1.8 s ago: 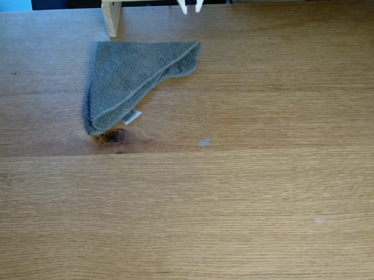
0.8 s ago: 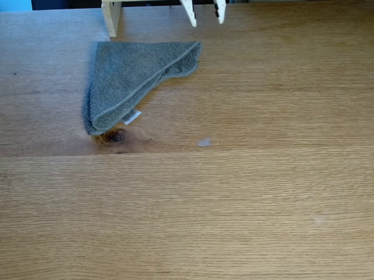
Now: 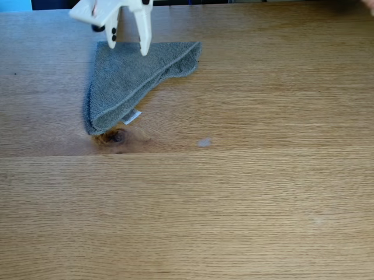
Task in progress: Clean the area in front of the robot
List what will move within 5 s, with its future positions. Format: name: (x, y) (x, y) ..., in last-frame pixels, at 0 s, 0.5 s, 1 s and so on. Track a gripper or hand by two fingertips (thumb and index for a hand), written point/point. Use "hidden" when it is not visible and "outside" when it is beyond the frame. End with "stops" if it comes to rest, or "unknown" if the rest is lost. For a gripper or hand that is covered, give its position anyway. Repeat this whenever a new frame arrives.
gray cloth: (131, 78) (131, 78) (130, 80) (122, 82) (156, 61) (205, 84) (231, 110) (226, 139) (205, 151) (224, 124) (221, 135)
white robot gripper: (112, 48)/(144, 55) (112, 64)/(150, 71) (111, 73)/(137, 80) (103, 70)/(115, 73) (134, 41)/(151, 45) (186, 69)/(202, 65) (216, 100)/(230, 92) (210, 132)/(225, 126) (184, 145)/(200, 142) (205, 116)/(221, 112) (204, 131)/(220, 124)
human hand: (373, 5)/(372, 13) (372, 23)/(363, 37) (362, 20)/(366, 42) (372, 15)/(369, 27) outside outside outside outside outside outside outside

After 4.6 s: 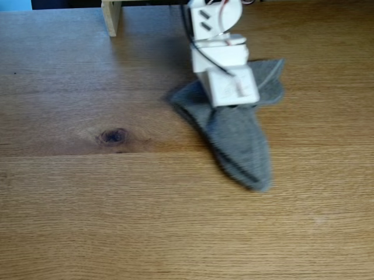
gray cloth: (231, 117) (219, 139) (194, 135) (173, 133) (168, 135) (164, 138) (147, 115) (130, 86) (113, 60) (115, 64) (116, 66)
white robot gripper: (213, 109)/(229, 104) (202, 136)/(217, 128) (175, 132)/(190, 128) (152, 129)/(167, 129) (147, 131)/(162, 132) (142, 133)/(157, 134) (124, 101)/(140, 104) (107, 72)/(122, 76) (92, 49)/(107, 52) (123, 42)/(131, 42) (164, 34)/(168, 31)

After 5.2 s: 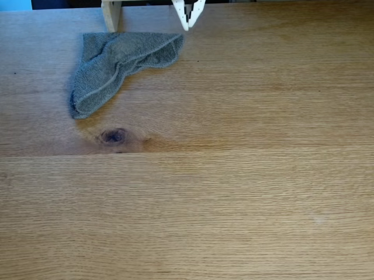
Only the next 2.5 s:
white robot gripper: (186, 30)/(191, 27) (179, 8)/(183, 4) (185, 17)/(189, 13) (188, 15)/(191, 11) stops

